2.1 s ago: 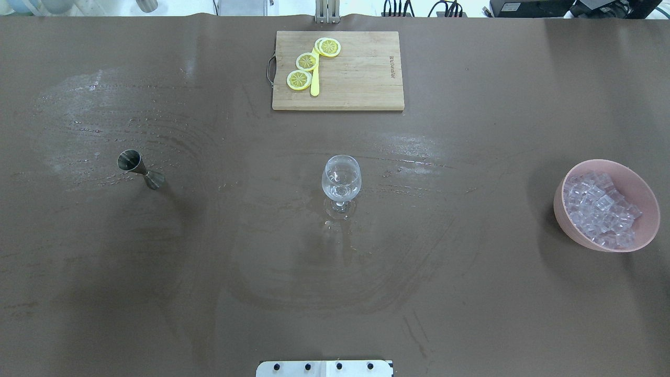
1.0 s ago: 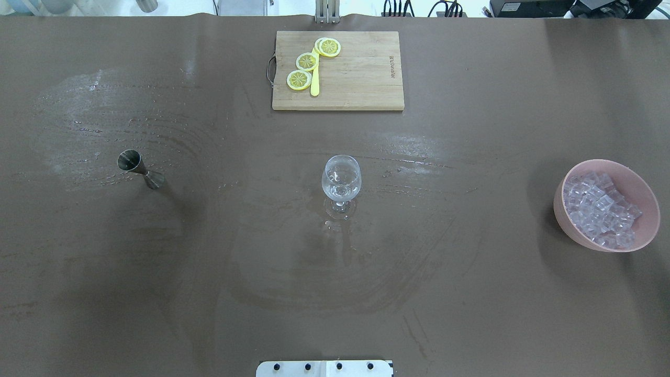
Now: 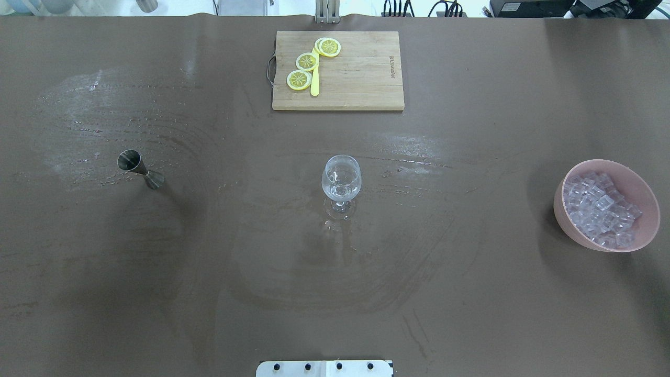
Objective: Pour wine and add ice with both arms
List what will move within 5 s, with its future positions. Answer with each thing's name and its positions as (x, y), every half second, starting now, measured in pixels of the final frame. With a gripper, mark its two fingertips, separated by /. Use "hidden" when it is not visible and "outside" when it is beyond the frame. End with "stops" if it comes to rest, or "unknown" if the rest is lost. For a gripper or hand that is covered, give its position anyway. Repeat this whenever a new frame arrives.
robot's left gripper: outside outside outside outside outside outside (16, 85)/(53, 101) (62, 106)/(103, 121) (68, 130)/(112, 146) (76, 152)/(120, 163) (112, 161)/(153, 168)

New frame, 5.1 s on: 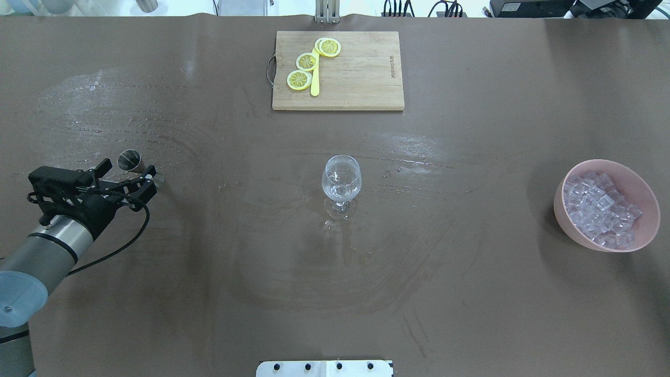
robot's left gripper: (113, 161)/(154, 167) (108, 159)/(149, 165) (116, 161)/(156, 166) (129, 163)/(167, 168) (128, 161)/(166, 166) (129, 159)/(167, 163) (132, 154)/(169, 158) (128, 157)/(165, 160) (129, 159)/(165, 162) (131, 158)/(166, 162) (137, 157)/(163, 159)

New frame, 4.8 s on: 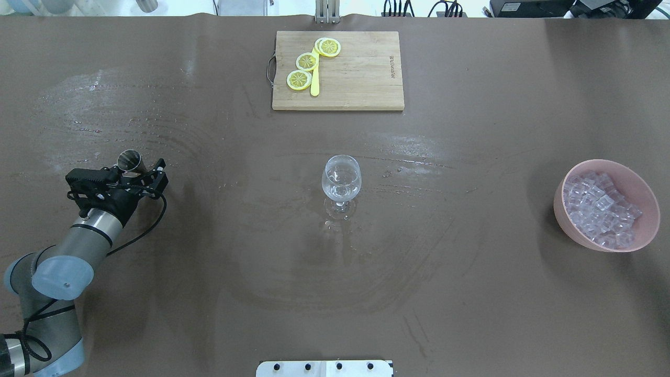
steel jigger: (140, 170) (138, 160) (141, 156) (155, 150) (202, 155) (254, 161) (280, 149) (281, 133) (283, 137) (287, 144) (293, 154)
robot's left gripper: (133, 158)/(165, 161) (148, 155)/(156, 156) (154, 149)/(162, 150) (169, 144)/(177, 146) (217, 148)/(225, 152) (268, 156)/(275, 162) (299, 149)/(304, 156) (285, 130)/(290, 138) (289, 139)/(293, 149) (291, 144)/(295, 153) (296, 156)/(300, 165)

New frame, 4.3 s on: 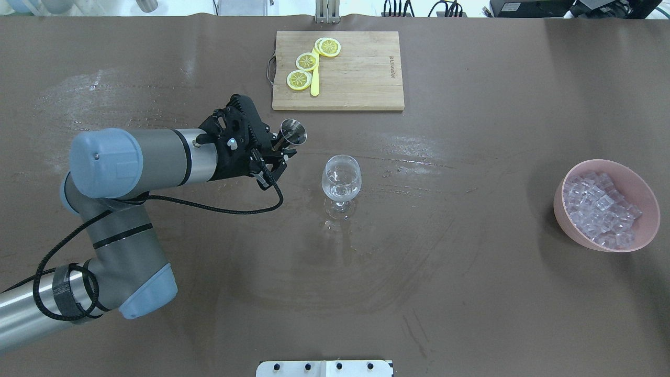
steel jigger: (284, 139) (290, 149) (297, 159) (303, 169) (308, 170) (314, 170) (318, 170) (320, 168) stops
robot's left gripper: (291, 142)/(295, 151) (292, 149)/(296, 158) (298, 162)/(301, 171) (306, 173)/(310, 183) (310, 175)/(314, 184) (311, 176)/(315, 185) (313, 175)/(317, 185) (315, 173)/(318, 182) (313, 170)/(316, 179) (312, 163)/(315, 173) (305, 161)/(308, 171)

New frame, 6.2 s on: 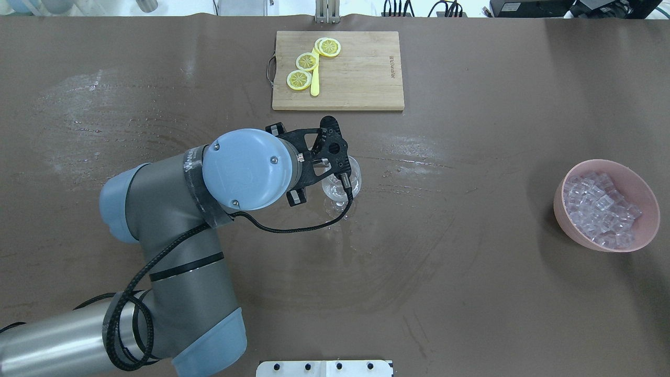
steel jigger: (321, 164) (327, 167) (330, 168) hidden hidden hidden hidden (333, 155) (317, 141) (290, 139) (239, 137)
robot's left gripper: (295, 159)/(298, 168) (301, 164)/(303, 175) (301, 161)/(304, 171) (301, 160)/(303, 170) (301, 158)/(304, 168) (305, 156)/(308, 167) (312, 154)/(314, 165) (319, 152)/(322, 163) (307, 146)/(311, 156) (268, 148)/(273, 157) (225, 163)/(230, 171)

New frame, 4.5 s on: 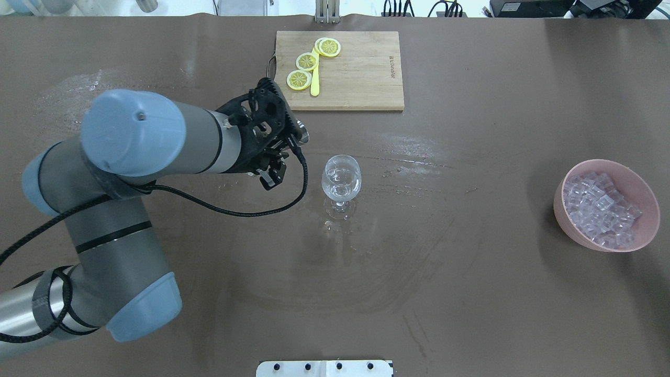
steel jigger: (288, 138) (234, 136) (179, 134) (137, 132) (133, 132) (146, 157) (150, 166) (150, 170) (151, 174) stops
robot's left gripper: (264, 150)/(269, 159) (221, 164)/(226, 171) (182, 153)/(187, 159) (149, 124)/(156, 128) (146, 129)/(154, 132) (161, 153)/(168, 156) (159, 161)/(167, 165) (162, 167)/(169, 171) (162, 170)/(169, 174) (166, 171)/(172, 175) (169, 170)/(177, 175)

